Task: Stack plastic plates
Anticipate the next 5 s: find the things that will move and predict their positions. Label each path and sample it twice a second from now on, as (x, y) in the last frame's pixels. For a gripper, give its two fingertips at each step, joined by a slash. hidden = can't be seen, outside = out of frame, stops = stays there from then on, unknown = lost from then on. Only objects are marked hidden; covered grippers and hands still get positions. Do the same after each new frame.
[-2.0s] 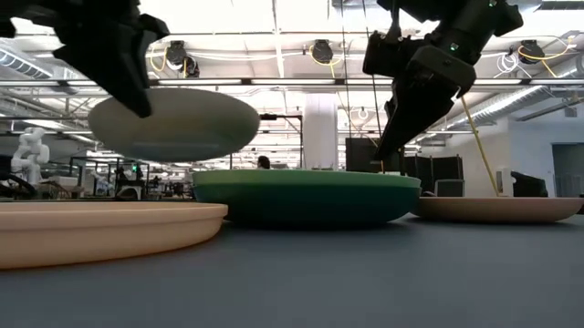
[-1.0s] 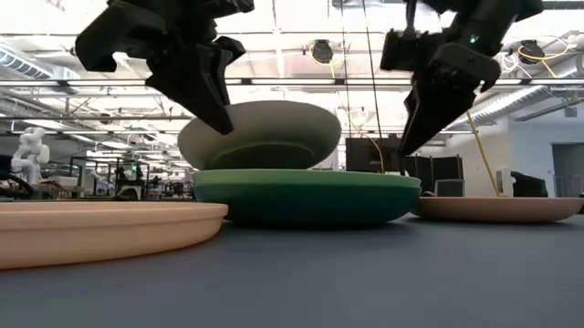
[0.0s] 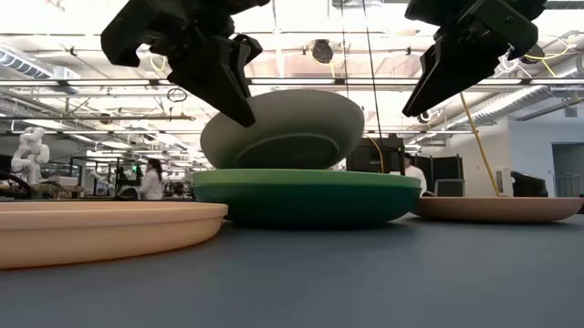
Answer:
robot's left gripper: (254, 122)/(252, 122) (256, 122)/(248, 124) (217, 141)/(208, 143) (164, 150)/(153, 152) (162, 144)/(151, 147) (158, 161)/(148, 164) (153, 160)/(144, 163) (144, 160)/(135, 163) (147, 158)/(139, 162) (141, 171)/(133, 174) (125, 182)/(117, 184)
robot's right gripper: (410, 111)/(406, 113) (410, 111)/(406, 113) (406, 108)/(403, 110) (401, 106)/(399, 108) (401, 106)/(399, 107) (401, 106)/(399, 107) (401, 106)/(399, 107) (398, 105)/(397, 105) (398, 105)/(397, 105) (397, 104)/(396, 105) (393, 102)/(394, 102)

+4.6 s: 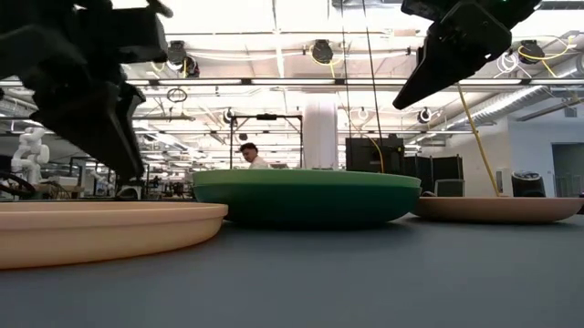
light peach plastic plate: (73, 233) (73, 233) (73, 233) (73, 233) (73, 233) (73, 233) (73, 233) (73, 233) (74, 234) (88, 215) (120, 164)
robot's left gripper: (139, 175)/(132, 177) (125, 182)/(117, 184) (125, 181)/(118, 182) (130, 178)/(122, 180) (126, 179)/(123, 180) (130, 179)/(119, 183) (129, 178)/(119, 182) (113, 206)/(103, 208) (107, 210)/(98, 213) (103, 210)/(102, 210) (126, 108)/(125, 109)
robot's right gripper: (397, 104)/(396, 104) (393, 102)/(394, 102) (393, 102)/(394, 102) (394, 102)/(394, 102) (394, 102)/(394, 102) (394, 102)/(394, 102) (394, 102)/(394, 102) (394, 102)/(394, 102) (392, 102)/(393, 102) (392, 102)/(393, 102) (357, 60)/(361, 67)

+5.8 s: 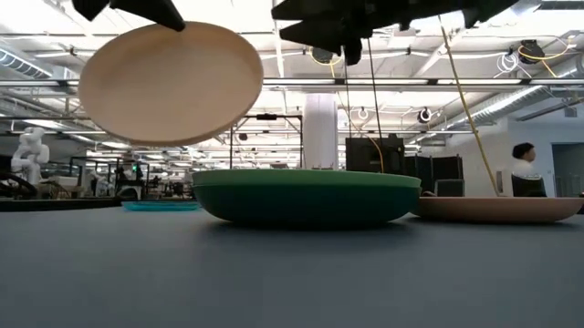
light peach plastic plate: (171, 84) (196, 76) (208, 66) (247, 80) (292, 119) (314, 147) hidden hidden hidden hidden hidden
dusty pink plastic plate: (495, 210) (495, 210) (495, 210) (495, 210) (495, 210) (495, 210) (495, 210) (495, 210) (495, 210) (495, 210) (452, 168)
robot's left gripper: (183, 28)/(183, 28) (198, 26)/(198, 26) (209, 1)/(210, 5) (211, 1)/(214, 16) outside/(192, 8) (169, 20)/(182, 36) (169, 28)/(182, 43) stops
robot's right gripper: (275, 16)/(282, 35) (261, 52)/(271, 68) (258, 57)/(260, 60) (280, 60)/(281, 63) (335, 112)/(337, 115) (334, 128)/(344, 138) (339, 130)/(351, 142) (433, 167)/(444, 173) (501, 177)/(501, 180) (521, 204)/(517, 203) (521, 199)/(521, 199)

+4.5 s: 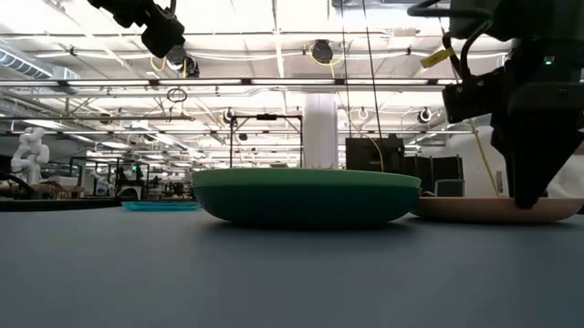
dusty pink plastic plate: (495, 210) (452, 168) (409, 127) (365, 124) (320, 148) (317, 155) (325, 159) (315, 160) (303, 160) stops
robot's left gripper: (169, 27)/(183, 43) (169, 27)/(183, 43) (169, 27)/(183, 43) (169, 27)/(183, 43) (169, 27)/(183, 43) (169, 27)/(183, 43) (169, 27)/(183, 43) (169, 27)/(183, 43) (169, 27)/(183, 43) (163, 56)/(172, 72) (188, 84)/(189, 94)
robot's right gripper: (521, 204)/(517, 203) (521, 199)/(521, 199) (444, 111)/(444, 111) (346, 61)/(346, 61) (338, 74)/(337, 76) (337, 79)/(336, 84) (413, 137)/(414, 136) (389, 156)/(390, 155) (401, 162)/(401, 162) (333, 140)/(334, 140) (317, 131)/(319, 132)

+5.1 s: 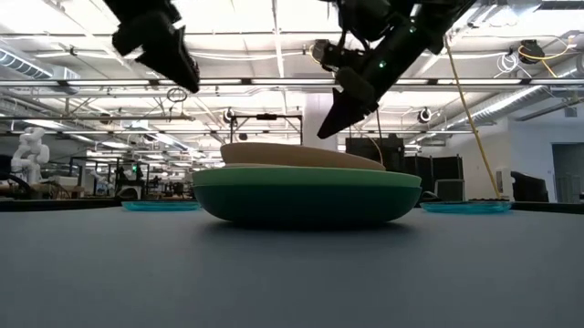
dusty pink plastic plate: (303, 160) (303, 160) (303, 160) (303, 160) (301, 161) (309, 153) (392, 136) (466, 163) (484, 185) (485, 193) (487, 201)
robot's left gripper: (198, 84)/(197, 92) (254, 69)/(245, 74) (253, 103)/(247, 108) stops
robot's right gripper: (320, 135)/(323, 136) (345, 150)/(351, 150) (320, 135)/(321, 139) (312, 175)/(315, 176) (307, 174)/(308, 175) (311, 142)/(311, 142) (396, 118)/(396, 118) (467, 151)/(467, 151) (474, 159)/(475, 159) (477, 168)/(479, 168) (465, 165)/(469, 165)

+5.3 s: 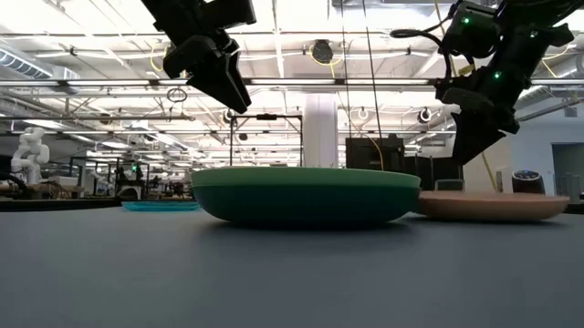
light peach plastic plate: hidden hidden hidden hidden hidden hidden (297, 169) (341, 161) (388, 152) (400, 188) (398, 190)
robot's left gripper: (250, 104)/(245, 111) (249, 105)/(244, 112) (227, 118)/(219, 126) (201, 106)/(196, 115) (188, 79)/(190, 85) (188, 80)/(188, 86) (188, 79)/(188, 86) (192, 76)/(193, 83) stops
robot's right gripper: (454, 161)/(459, 162) (427, 165)/(432, 168) (411, 162)/(415, 165) (352, 147)/(354, 150) (311, 170)/(313, 170) (309, 179)/(311, 178) (309, 157)/(309, 157) (307, 110)/(307, 110) (384, 108)/(384, 108) (406, 115)/(406, 115) (398, 184)/(398, 184)

